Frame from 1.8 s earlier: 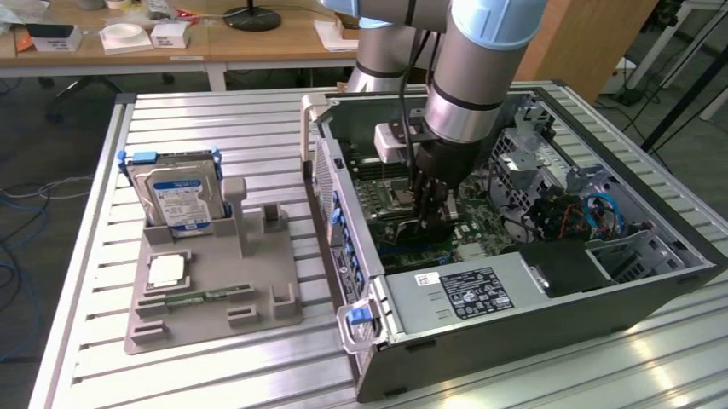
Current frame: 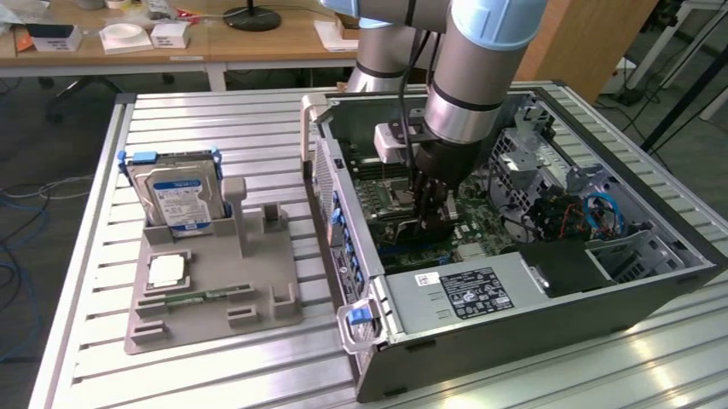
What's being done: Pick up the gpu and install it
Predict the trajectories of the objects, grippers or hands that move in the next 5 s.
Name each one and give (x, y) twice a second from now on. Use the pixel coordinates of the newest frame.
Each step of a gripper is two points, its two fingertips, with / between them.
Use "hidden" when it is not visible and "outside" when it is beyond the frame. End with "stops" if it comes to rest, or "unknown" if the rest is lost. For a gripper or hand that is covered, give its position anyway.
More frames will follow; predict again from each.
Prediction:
gripper: (415, 222)/(418, 230) (414, 222)/(418, 231) (414, 222)/(418, 231) (414, 222)/(418, 231) (414, 222)/(418, 231) (413, 217)/(420, 235) (414, 208)/(423, 230) (416, 201)/(426, 223) (417, 202)/(425, 222) (418, 207)/(423, 218) (420, 211)/(421, 213)

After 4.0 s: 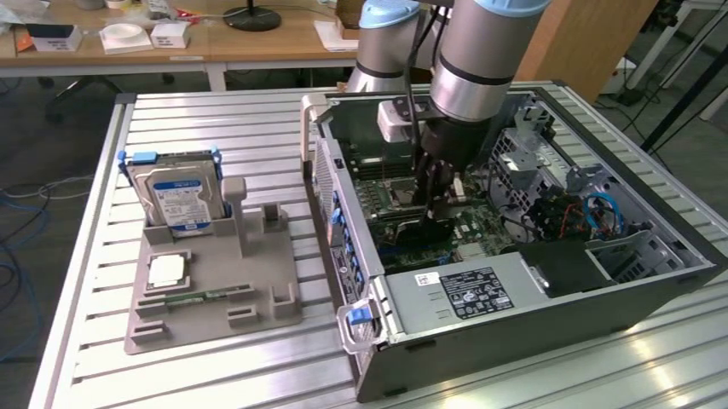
gripper: (417, 202)/(425, 222) (418, 207)/(423, 218) (420, 211)/(421, 213) (421, 212)/(421, 212) (421, 212)/(421, 212) (421, 212)/(421, 212) (421, 214)/(421, 215) (420, 218)/(420, 219) (420, 221)/(420, 221) (415, 213)/(415, 213) (400, 214)/(401, 214)

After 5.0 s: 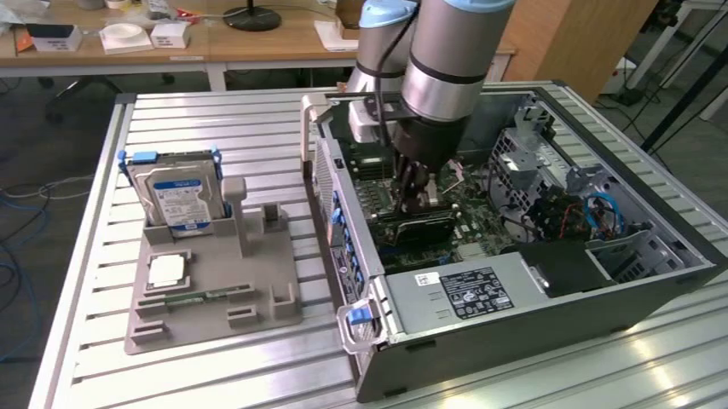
gripper: (400, 214)/(401, 214) (385, 207)/(385, 208) (370, 206)/(370, 206) (366, 207)/(366, 207) (360, 210)/(360, 211) stops

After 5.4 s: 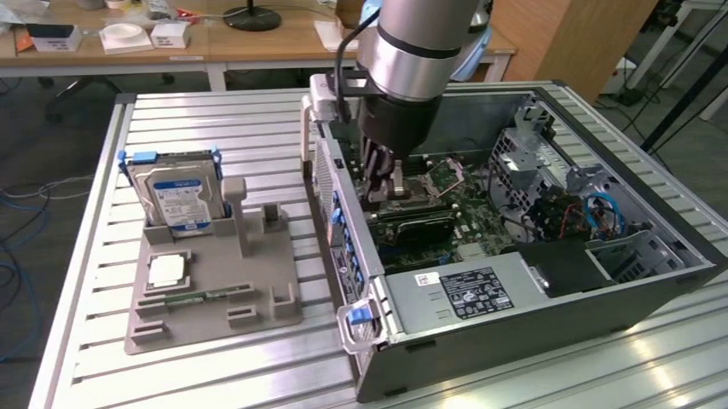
gripper: (366, 205)/(366, 206) (379, 203)/(379, 203) (393, 201)/(393, 201) (409, 199)/(409, 199) (423, 199)/(424, 199) (431, 198)/(431, 198) (431, 200)/(431, 200) (430, 204)/(430, 204) (429, 208)/(429, 208) (429, 212)/(429, 212) (429, 216)/(429, 216)

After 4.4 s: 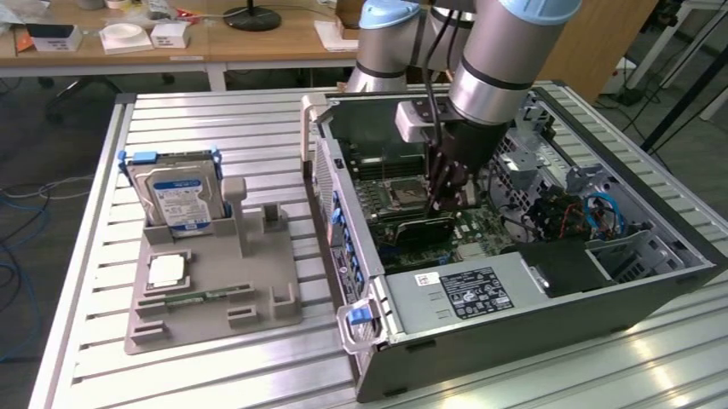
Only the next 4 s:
gripper: (429, 211)/(429, 212) (429, 215)/(429, 216) (429, 217)/(429, 217) (428, 220)/(428, 220) (430, 212)/(430, 212) (434, 201)/(434, 202) (438, 190)/(438, 190) (442, 178)/(442, 178) (445, 170)/(445, 170)

